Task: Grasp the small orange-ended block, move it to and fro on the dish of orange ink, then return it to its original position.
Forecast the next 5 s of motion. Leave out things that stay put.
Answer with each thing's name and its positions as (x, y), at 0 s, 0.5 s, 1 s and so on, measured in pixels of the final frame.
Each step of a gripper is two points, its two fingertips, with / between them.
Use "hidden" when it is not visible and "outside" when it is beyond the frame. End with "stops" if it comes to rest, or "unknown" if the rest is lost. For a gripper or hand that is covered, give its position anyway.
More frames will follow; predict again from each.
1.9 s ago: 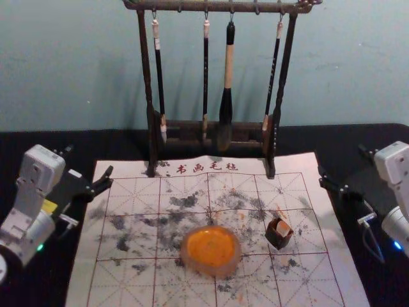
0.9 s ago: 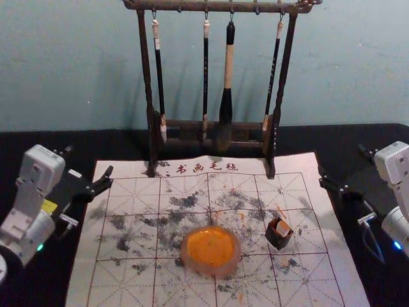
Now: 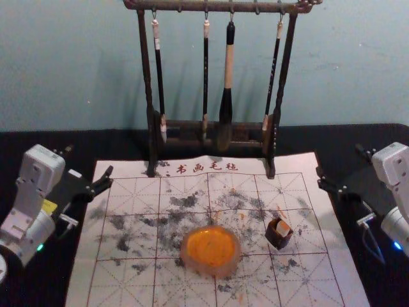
robot's right gripper: (320, 168)/(356, 146) (320, 170)/(356, 147) (302, 195)/(335, 169) (279, 228)/(307, 197) (273, 235)/(300, 204) (269, 236)/(296, 206) (267, 238)/(294, 208) (267, 238)/(293, 208) (267, 238)/(293, 208) (272, 231)/(287, 214) (280, 225)/(283, 221)

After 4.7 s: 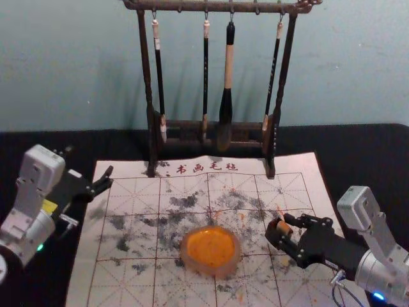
small orange ink block: (280, 233) (281, 232) (281, 232) (282, 230) (279, 223) (272, 214) (265, 205) (250, 215) (232, 229) (215, 244) (211, 246)
robot's right gripper: (275, 228)/(285, 217) (280, 225)/(283, 222) (280, 225)/(283, 221) (282, 223)/(285, 220) (283, 219)/(286, 215) (285, 210)/(288, 206) (269, 195)/(272, 191) (234, 212)/(237, 207) (217, 230)/(220, 225) (207, 239)/(209, 234) (203, 241)/(205, 236)

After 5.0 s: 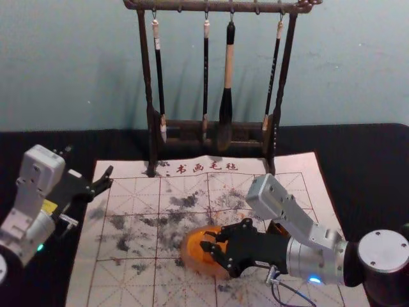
small orange ink block: (211, 246) (206, 240) (213, 233) (219, 239) (218, 245) (211, 245) (208, 236) (215, 231) (220, 238) (214, 245) (204, 242)
robot's right gripper: (203, 241)/(205, 236) (201, 235)/(203, 231) (210, 227)/(213, 222) (222, 230)/(224, 225) (213, 242)/(216, 238) (200, 243)/(202, 238) (201, 230)/(204, 226) (213, 224)/(215, 220) (218, 234)/(220, 229) (206, 243)/(209, 238) (199, 236)/(202, 232)

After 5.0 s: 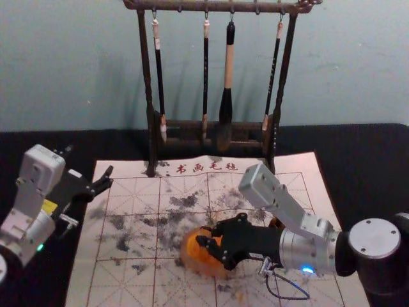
small orange ink block: (204, 242) (210, 230) (221, 233) (217, 246) (210, 246) (216, 240) (222, 234) (236, 224) (272, 213) (292, 212) (293, 216)
robot's right gripper: (199, 236)/(202, 232) (207, 225)/(210, 221) (220, 229)/(222, 225) (210, 244)/(213, 239) (203, 239)/(205, 235) (212, 225)/(214, 221) (218, 229)/(221, 224) (229, 218)/(232, 214) (274, 203)/(277, 199) (292, 203)/(295, 199) (291, 207)/(294, 204)

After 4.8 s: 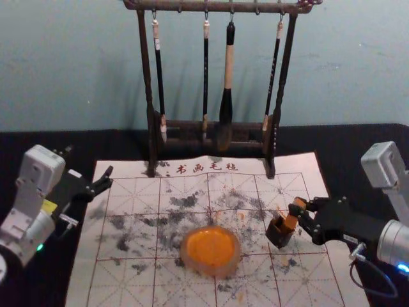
small orange ink block: (295, 214) (290, 219) (285, 225) (284, 225) (282, 226) (281, 226) (282, 228) (284, 231) stops
robot's right gripper: (293, 205)/(296, 201) (288, 211)/(291, 208) (283, 217)/(286, 214) (279, 219)/(282, 216) (278, 219)/(281, 216) (278, 219)/(281, 215) (271, 225)/(285, 209) (266, 231)/(291, 203) (267, 229)/(292, 201) (307, 171)/(344, 154) (328, 206)/(367, 194)

